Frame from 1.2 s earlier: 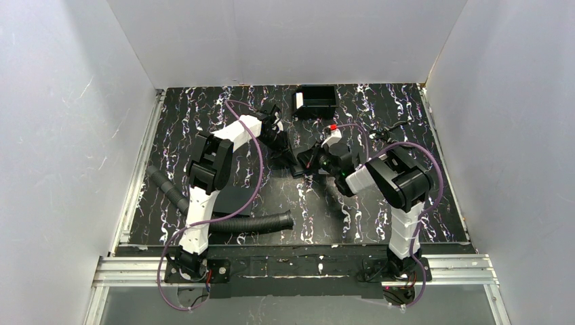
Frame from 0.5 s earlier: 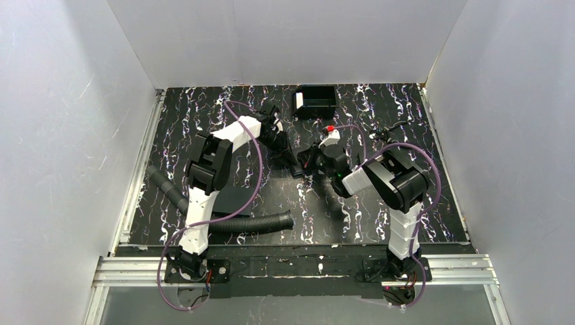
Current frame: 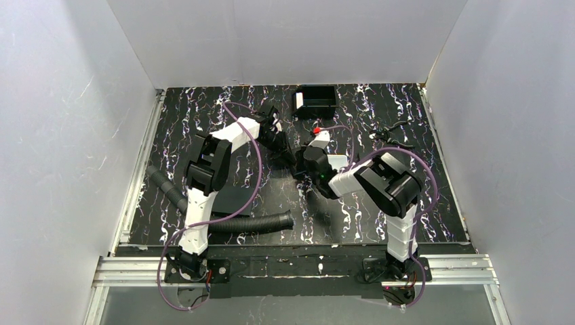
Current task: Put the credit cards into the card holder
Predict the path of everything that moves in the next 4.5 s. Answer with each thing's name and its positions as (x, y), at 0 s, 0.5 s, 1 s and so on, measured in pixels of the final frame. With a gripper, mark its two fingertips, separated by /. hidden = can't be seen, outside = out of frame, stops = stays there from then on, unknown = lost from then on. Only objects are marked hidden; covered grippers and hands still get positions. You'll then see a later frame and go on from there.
small black card holder: (301, 166) (301, 166) (301, 166) (302, 166) (305, 167) (301, 166) (276, 166) (235, 167) stops
robot's left gripper: (292, 166)/(295, 164) (292, 166)/(295, 164) (292, 166)/(295, 165) (284, 165)/(291, 162) (268, 154)/(281, 150) (264, 158)/(277, 155) (252, 157)/(268, 155) (226, 145)/(248, 144) (190, 130)/(218, 128) (159, 102)/(192, 105)
robot's right gripper: (299, 157)/(299, 157) (301, 159)/(301, 159) (302, 160)/(302, 160) (297, 161)/(308, 160) (303, 164)/(319, 162) (300, 167)/(313, 165) (271, 166)/(282, 163) (226, 169)/(239, 166) (261, 131)/(280, 129) (334, 75)/(367, 69)

